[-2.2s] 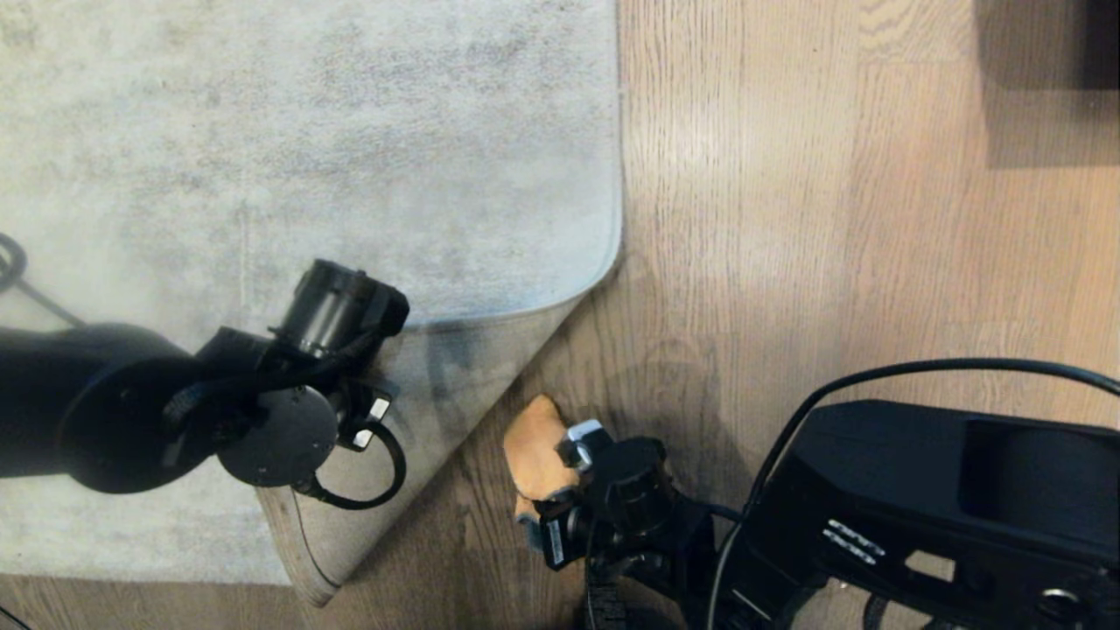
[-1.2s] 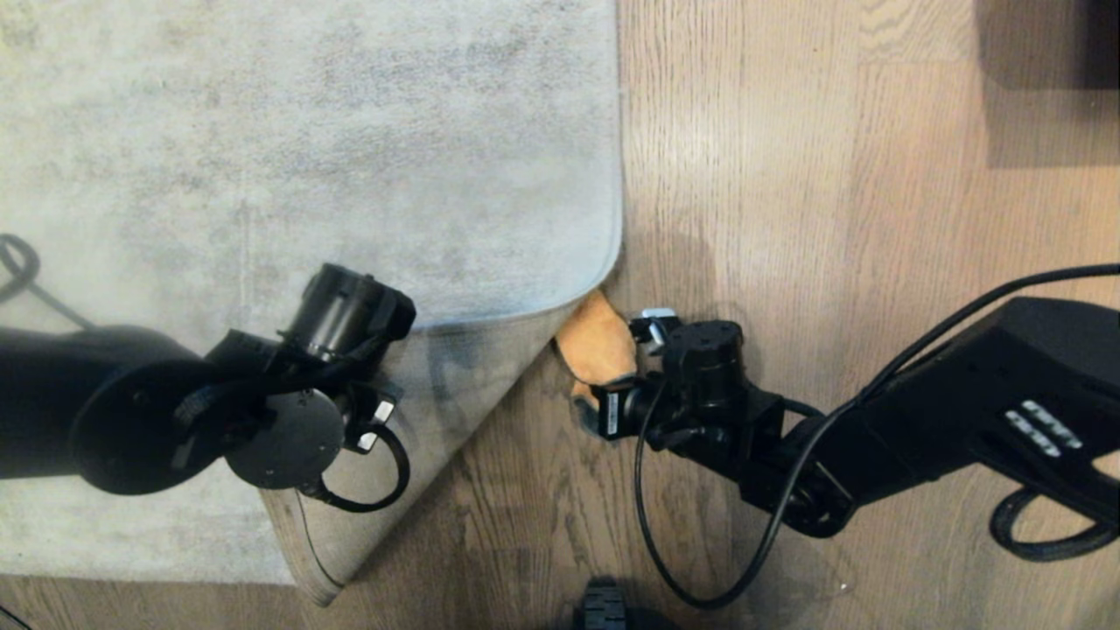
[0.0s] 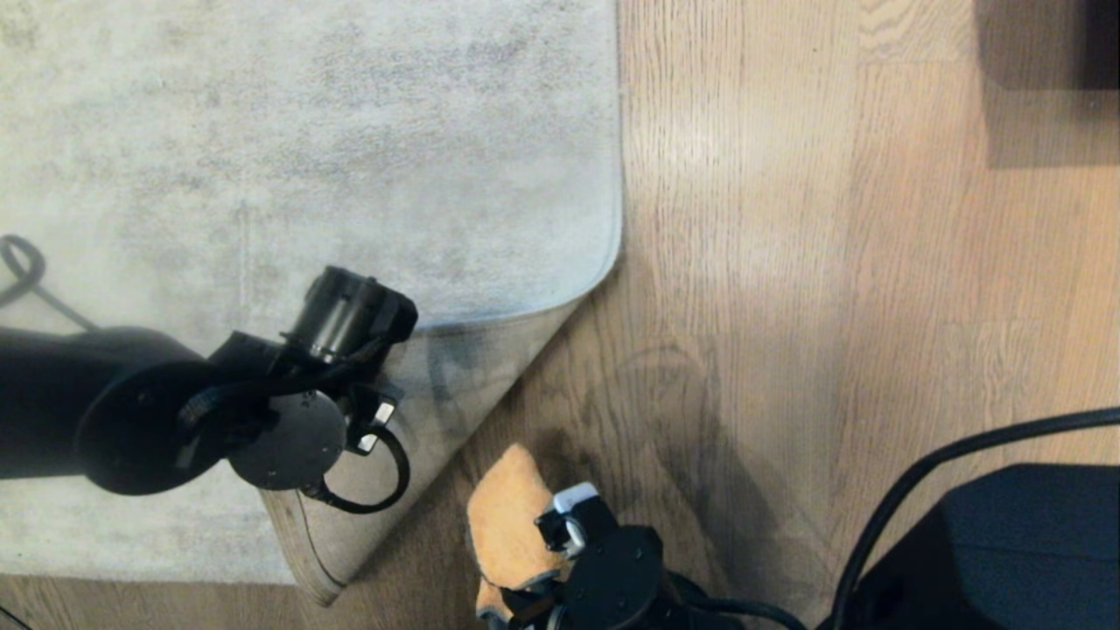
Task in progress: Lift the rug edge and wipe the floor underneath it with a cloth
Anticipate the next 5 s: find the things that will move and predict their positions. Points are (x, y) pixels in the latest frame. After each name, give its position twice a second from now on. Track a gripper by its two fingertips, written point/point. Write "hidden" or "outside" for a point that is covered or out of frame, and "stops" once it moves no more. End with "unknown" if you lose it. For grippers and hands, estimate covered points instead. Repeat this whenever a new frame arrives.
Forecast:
orange cloth: (515, 534) (503, 522) (504, 493) (537, 426) (578, 370) (628, 325) (606, 425) (580, 521) (521, 553) (524, 475) (566, 410)
robot's right gripper: (509, 581)/(517, 577) (487, 598)/(495, 594) (494, 532)/(501, 529) (532, 462)/(539, 460) (573, 399)/(579, 398) (627, 354)/(633, 353) (666, 449)/(673, 447) (576, 570)/(584, 566) (518, 605)/(525, 600) (523, 513)/(530, 509) (558, 449)/(565, 446)

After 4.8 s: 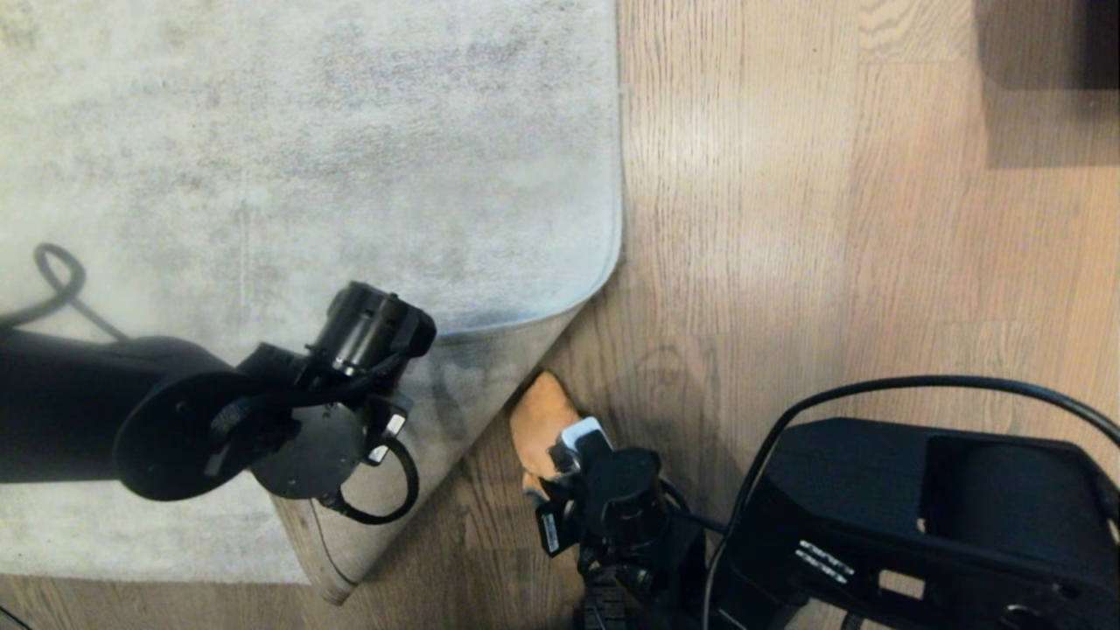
orange cloth: (548, 437) (598, 374) (702, 364) (705, 455) (600, 530) (555, 518) (546, 481) (568, 421) (590, 362) (690, 328) (802, 299)
robot's right gripper: (545, 473)/(552, 470) (594, 408)/(601, 406) (695, 400)/(702, 399) (709, 491)/(716, 488) (602, 582)/(608, 576) (549, 574)/(555, 568) (539, 516)/(545, 512) (564, 455)/(570, 452) (604, 388)/(611, 386) (690, 308)/(697, 307) (791, 299)/(799, 298)

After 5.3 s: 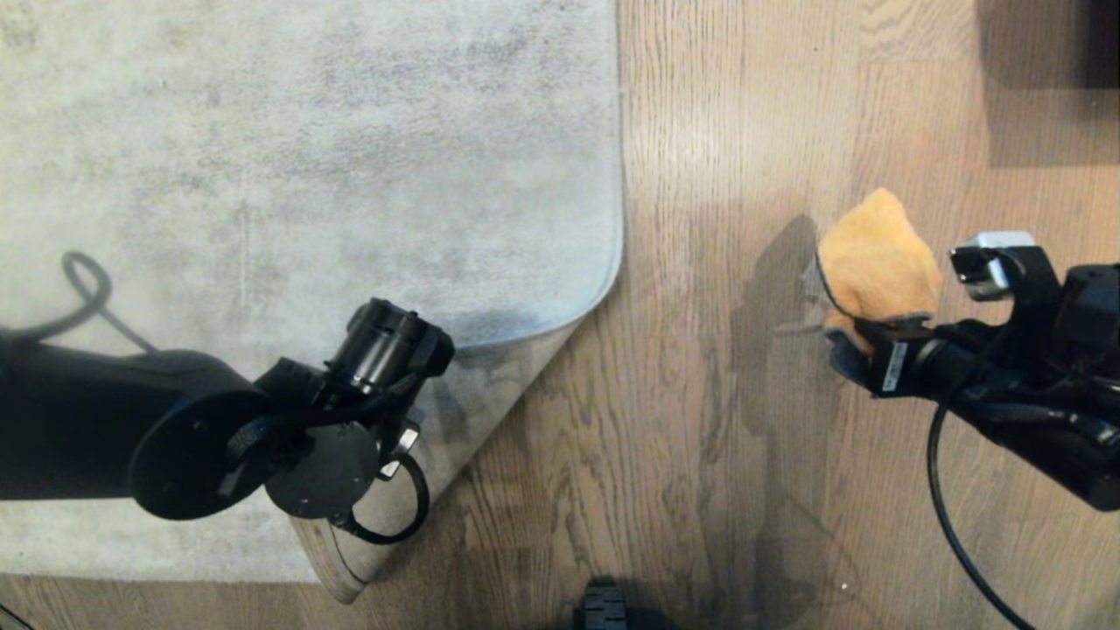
orange cloth: (877, 280) (979, 330) (1059, 399) (1100, 495) (1097, 559) (1080, 575) (1076, 576) (1080, 575) (1102, 580) (1117, 578) hidden
robot's right gripper: (867, 319)/(876, 318) (968, 375)/(978, 375) (1048, 443)/(1059, 444) (1118, 537)/outside outside outside outside outside outside outside outside

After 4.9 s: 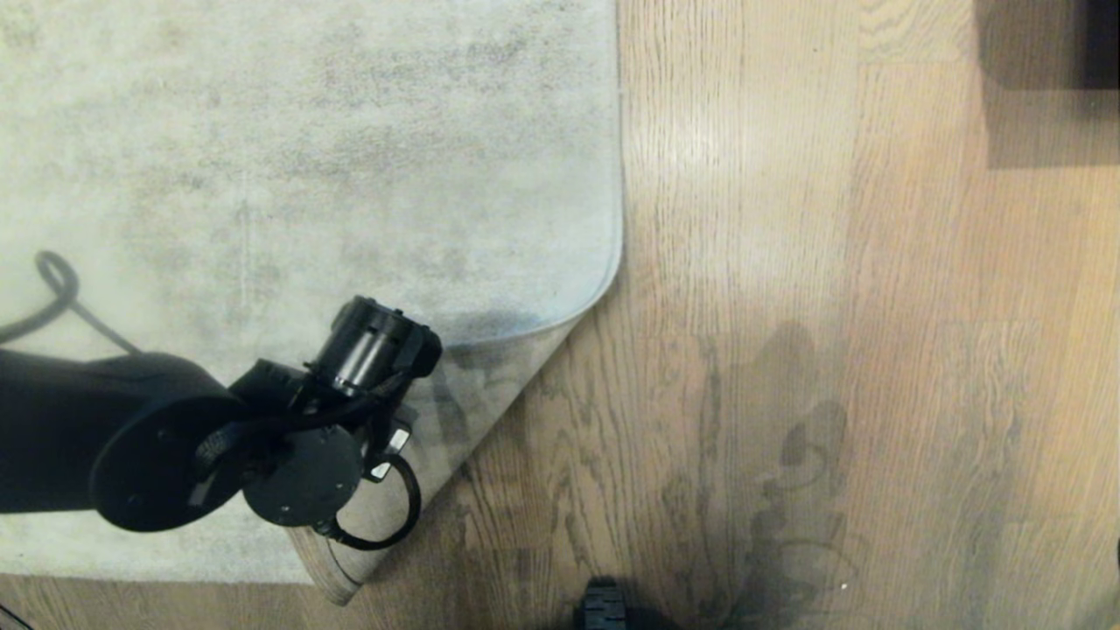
light grey rug: (301, 273) (301, 273) (301, 273) (303, 275) (304, 278) (305, 279) (307, 284) (310, 291) stops
robot's left gripper: (352, 410)/(359, 414) (351, 414)/(358, 417) (359, 421)/(366, 425) (350, 418)/(380, 432) (360, 419)/(433, 443) (363, 419)/(458, 432) (364, 411)/(468, 415) (371, 392)/(479, 393) (364, 419)/(472, 426) (373, 466)/(479, 487) (413, 490)/(463, 503)

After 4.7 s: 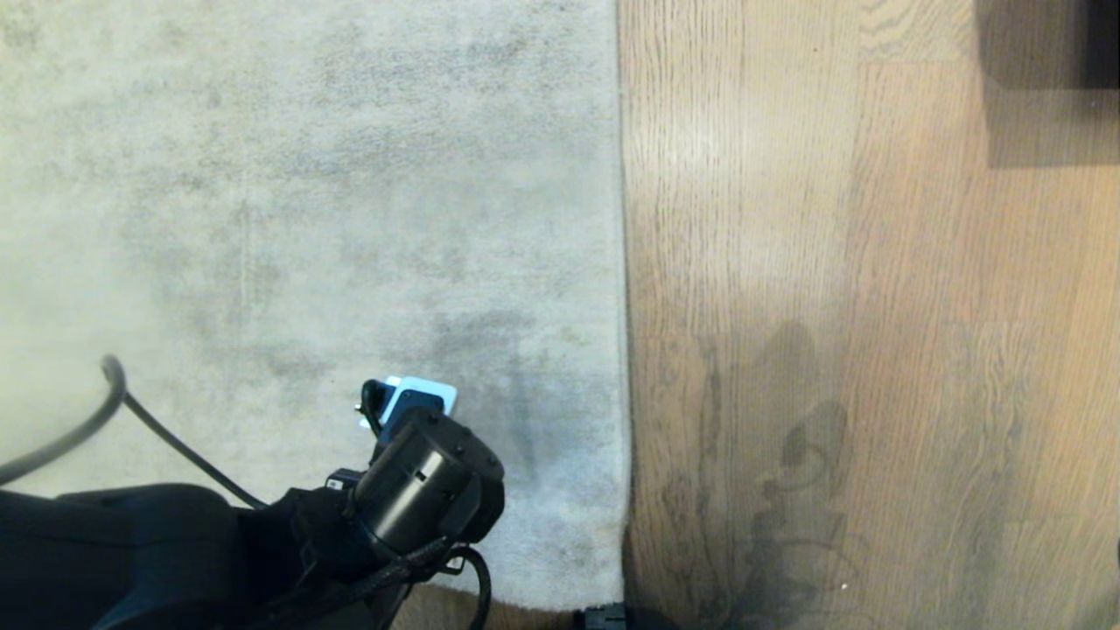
robot's left gripper: (391, 477)/(474, 497) (453, 519)/(455, 520) (509, 559)/(511, 559) (525, 588)/(527, 589) (549, 608)/(551, 609) (563, 596)/(565, 597) (580, 568)/(582, 568) (595, 555)/(597, 556) (607, 565)/(608, 566) (584, 588)/(585, 589) (586, 566)/(588, 567)

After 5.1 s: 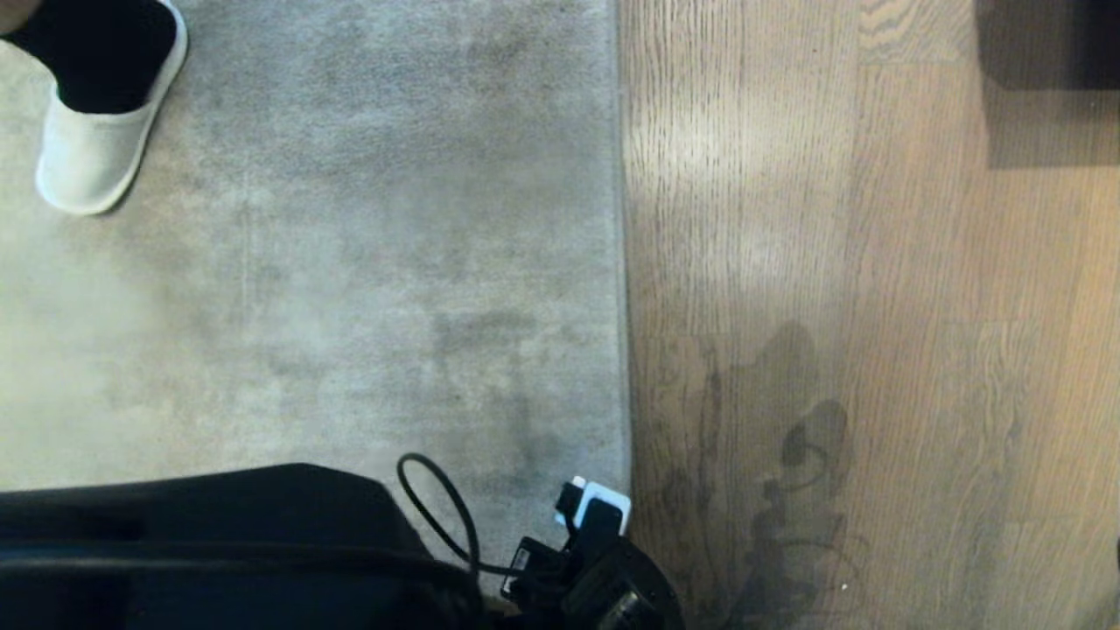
robot's left gripper: (581, 554)/(582, 555) (502, 537)/(504, 538) (433, 556)/(435, 558) (424, 559)/(426, 560) (410, 570)/(413, 571) (398, 582)/(400, 583) outside (435, 628)/(437, 628) (519, 622)/(521, 623) (532, 599)/(533, 600) (558, 548)/(559, 549)

